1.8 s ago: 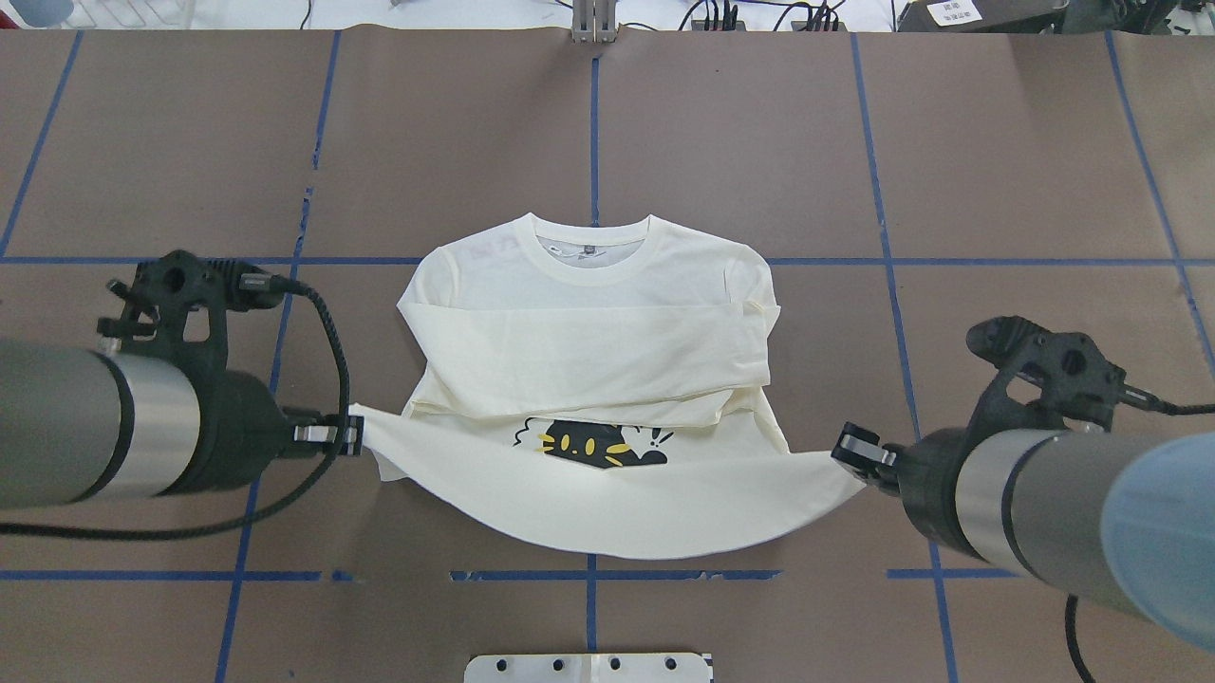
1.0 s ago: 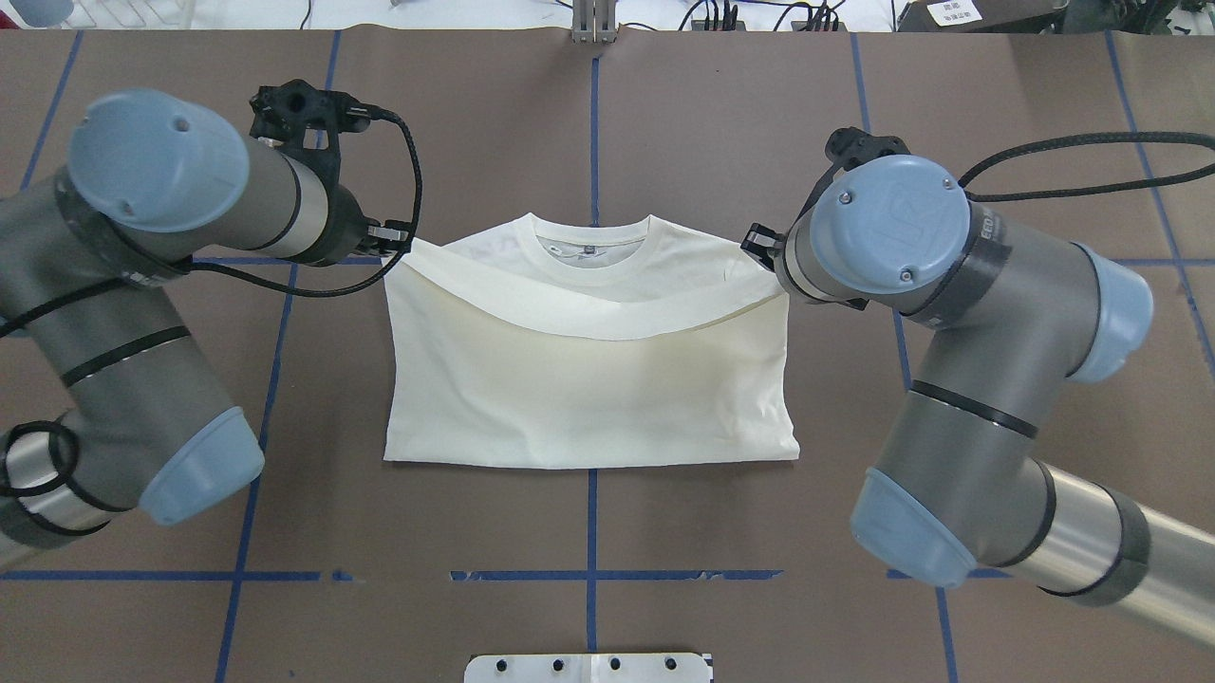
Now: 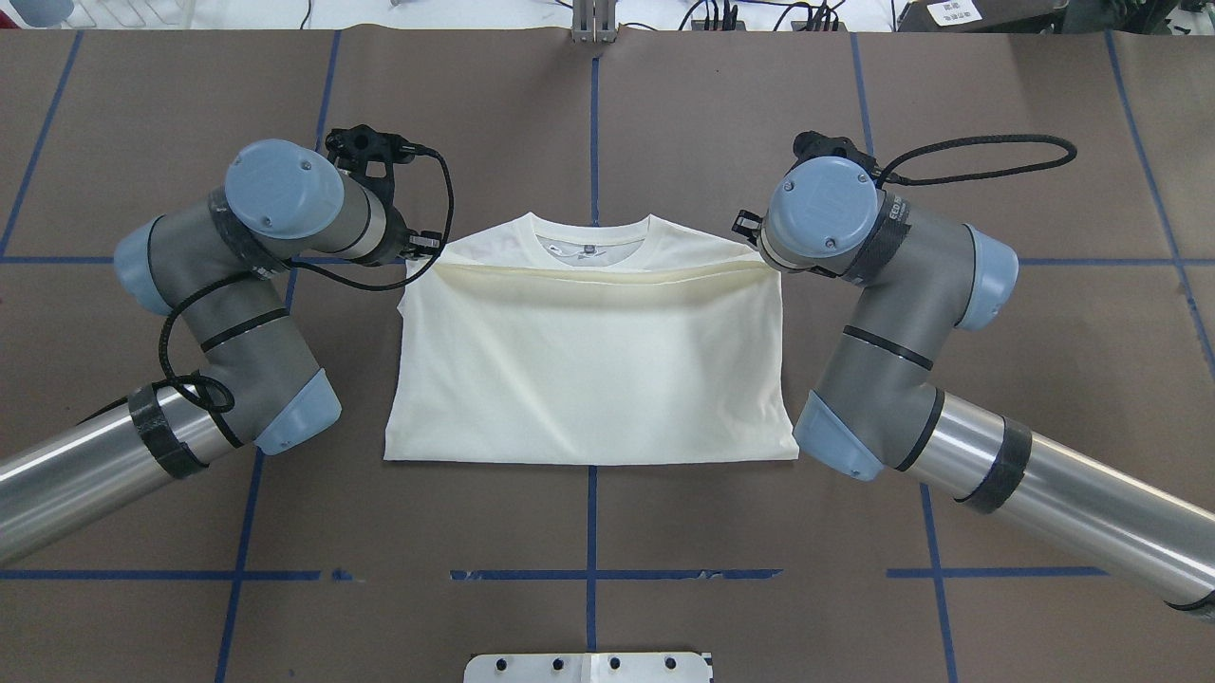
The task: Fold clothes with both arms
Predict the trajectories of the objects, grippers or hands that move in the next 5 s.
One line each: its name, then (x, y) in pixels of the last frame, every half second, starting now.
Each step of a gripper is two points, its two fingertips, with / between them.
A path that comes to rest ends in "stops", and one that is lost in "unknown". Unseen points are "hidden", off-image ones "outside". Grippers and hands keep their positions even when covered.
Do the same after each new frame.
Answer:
cream T-shirt: (590, 345) (590, 345) (590, 345) (590, 345) (590, 345) (590, 345) (590, 345) (590, 345) (590, 345) (592, 342) (569, 325)
robot's left gripper: (412, 252)/(414, 252) (385, 254)/(426, 266) (346, 348)/(409, 366) (379, 444)/(422, 453) (385, 456)/(419, 463) (384, 456)/(418, 462) (381, 446)/(412, 452) (381, 444)/(412, 449) (390, 446)/(416, 450) (399, 434)/(400, 435) (349, 341)/(350, 341)
robot's right gripper: (776, 254)/(778, 254) (761, 241)/(814, 257) (769, 246)/(839, 263) stops

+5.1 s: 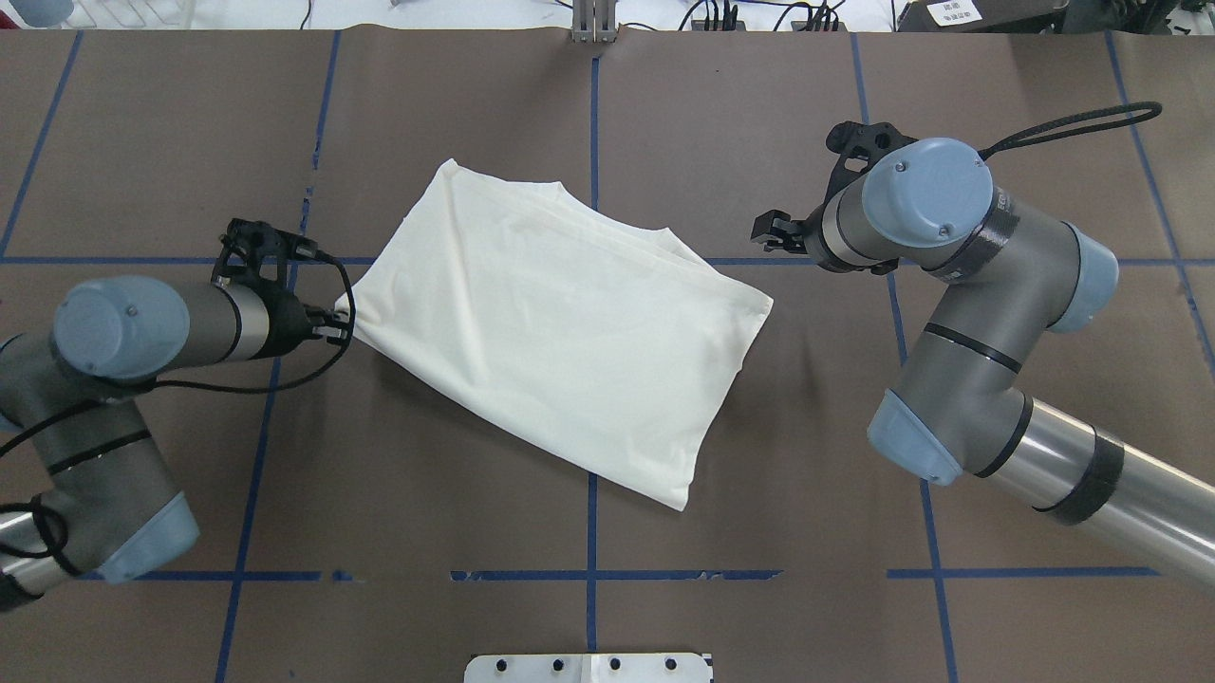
cream T-shirt: (566, 323) (539, 286) (528, 262) (524, 257) (524, 256) (524, 256) (524, 256) (524, 256) (536, 265) (569, 292) (602, 327)
robot's left gripper: (345, 322)/(346, 322) (369, 177)/(370, 177) (393, 106)/(399, 108) (350, 106)/(397, 123) (333, 115)/(392, 136) (331, 119)/(390, 140) (329, 121)/(389, 142) (327, 124)/(386, 144) (330, 125)/(389, 145) (336, 129)/(395, 150) (365, 147)/(424, 166)
robot's right gripper: (769, 245)/(838, 263) (768, 244)/(837, 262) (759, 242)/(829, 261) (695, 251)/(760, 276) (630, 269)/(687, 295) (623, 296)/(672, 316) (628, 307)/(672, 325) (643, 313)/(653, 317) (650, 314)/(652, 315) (696, 362)/(698, 363) (723, 415)/(727, 417)

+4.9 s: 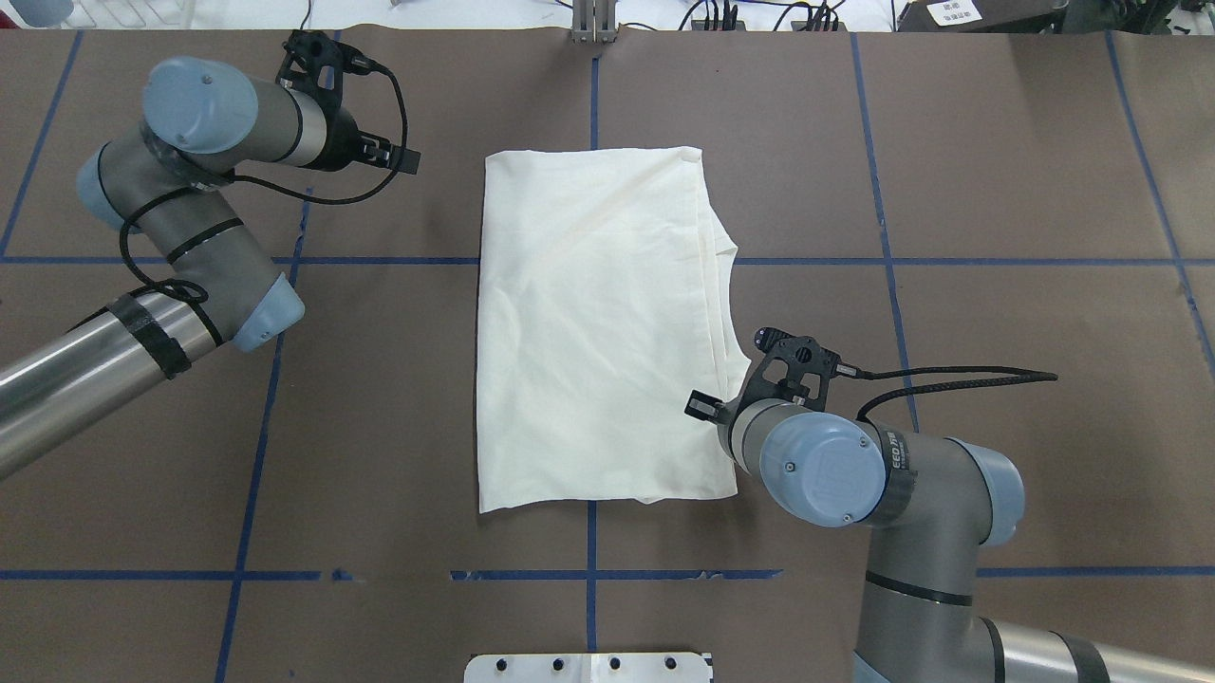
robot's left gripper: (358, 142)/(416, 162) (399, 221)/(458, 230) (420, 387)/(479, 382) (464, 495)/(503, 483) (481, 513)/(516, 500) (483, 514)/(517, 501) (477, 515)/(512, 502) (480, 514)/(511, 502) (489, 510)/(509, 503) (504, 506)/(505, 505) (514, 505)/(515, 504)
robot's right gripper: (720, 411)/(724, 412) (714, 412)/(755, 428) (717, 407)/(785, 435) (719, 406)/(786, 434) (719, 406)/(786, 434) (719, 405)/(786, 433) (719, 405)/(786, 433) (719, 405)/(786, 433) (720, 405)/(787, 433) (711, 407)/(774, 437) (699, 415)/(746, 440)

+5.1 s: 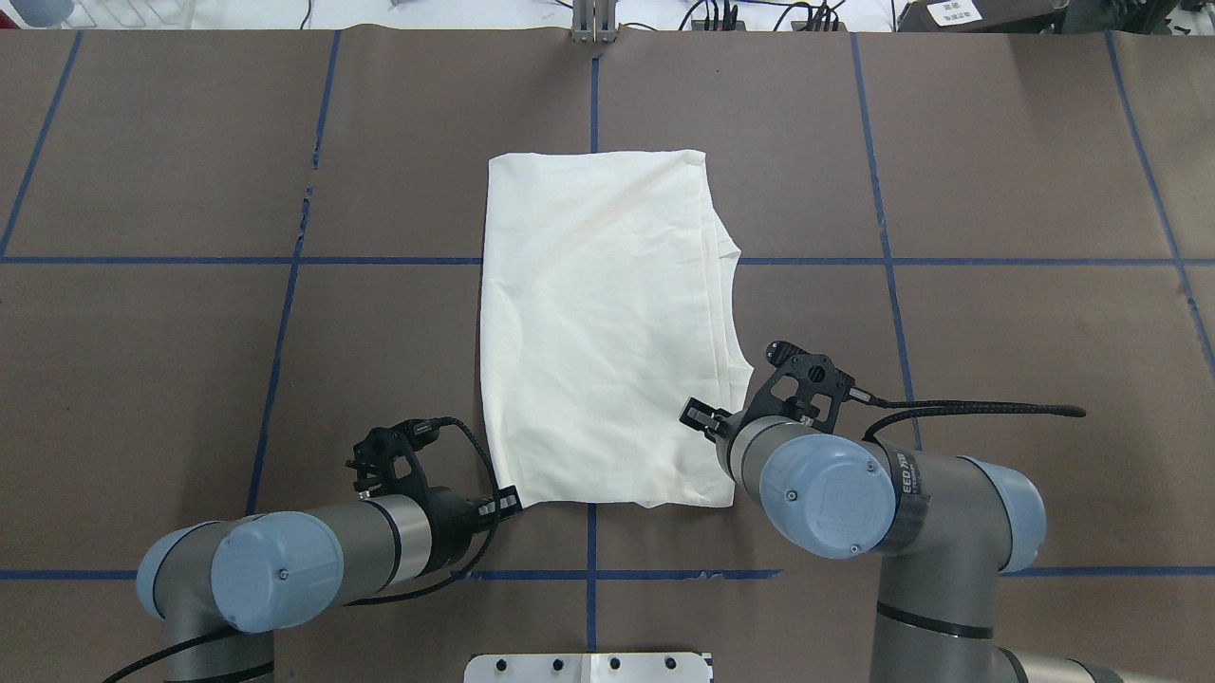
robot's left gripper: (515, 505)/(516, 504) (519, 504)/(520, 504) (519, 503)/(520, 502) (520, 501)/(521, 501) (519, 501)/(521, 501) (520, 501)/(521, 500) (520, 500)/(521, 499) (520, 498)/(521, 498) (519, 503)/(520, 502) (486, 526)/(487, 525) (494, 468)/(495, 468)
robot's right gripper: (700, 416)/(748, 440) (711, 420)/(756, 442) (708, 421)/(746, 440) (703, 424)/(735, 440) (715, 427)/(731, 435) (711, 426)/(738, 439) (711, 429)/(735, 441) (717, 433)/(719, 434) (716, 427)/(718, 428) (735, 480)/(737, 481) (741, 441)/(743, 442)

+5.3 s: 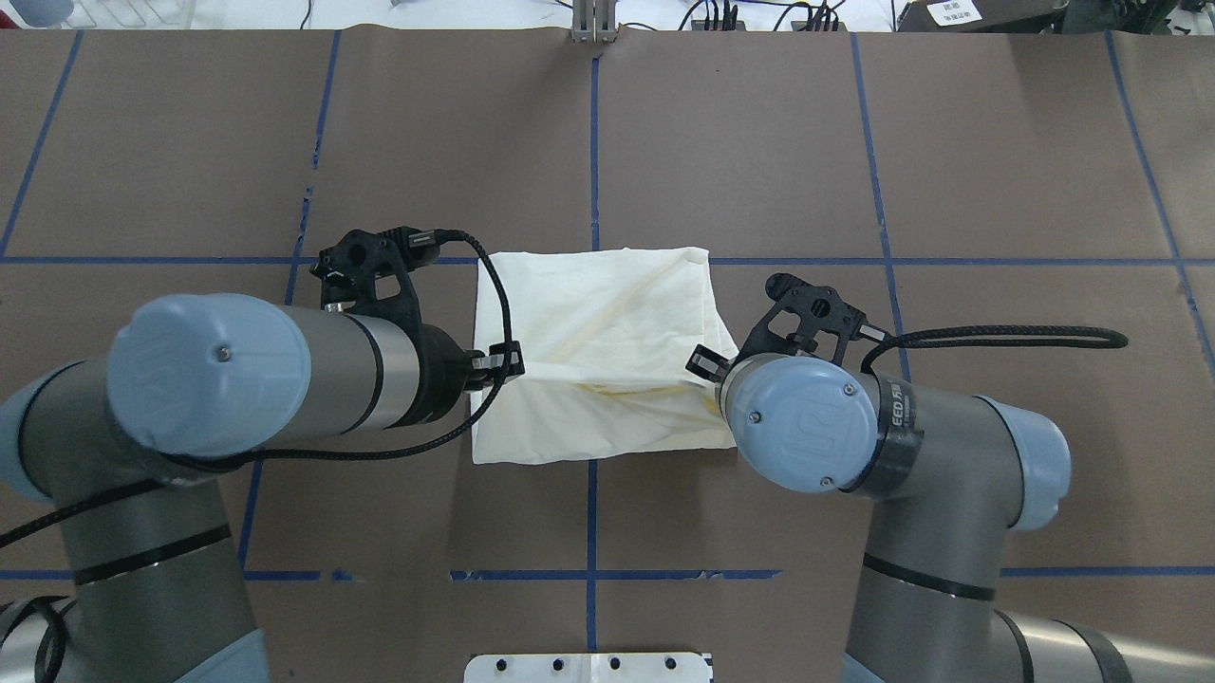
cream T-shirt: (602, 355) (605, 344) (607, 334) stops
robot's left gripper: (499, 373)/(501, 373) (495, 300)/(497, 300) (500, 276)/(501, 276) (491, 265)/(492, 265) (499, 253)/(501, 252) (472, 229)/(513, 230) (420, 199)/(484, 209) (415, 198)/(479, 209) stops
robot's right gripper: (738, 381)/(740, 382) (726, 327)/(728, 329) (708, 310)/(710, 311) (711, 311)/(713, 312) (712, 312)/(714, 313) (698, 291)/(732, 303) (656, 280)/(727, 301) (650, 309)/(719, 322) (657, 303)/(719, 312) (691, 287)/(702, 289) (704, 278)/(708, 279)

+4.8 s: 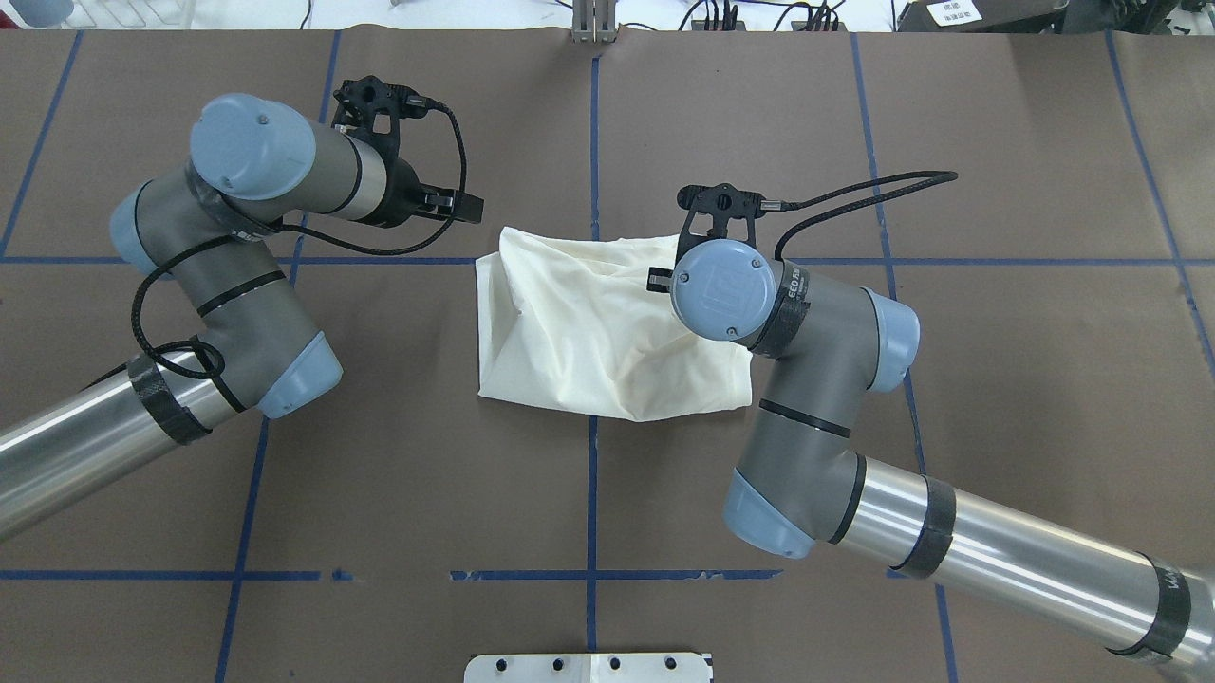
robot's left gripper: (413, 205)/(476, 215) (414, 207)/(477, 216) (425, 215)/(487, 225) (474, 290)/(527, 304) (500, 319)/(546, 330) (496, 320)/(539, 313) (516, 352)/(559, 344) (533, 369)/(574, 361) (535, 386)/(574, 380) (519, 424)/(556, 427) (497, 419)/(535, 422)
robot's right gripper: (697, 285)/(701, 286) (707, 265)/(713, 266) (680, 232)/(727, 238) (706, 181)/(774, 191) (724, 176)/(793, 185) (729, 178)/(799, 188) stops

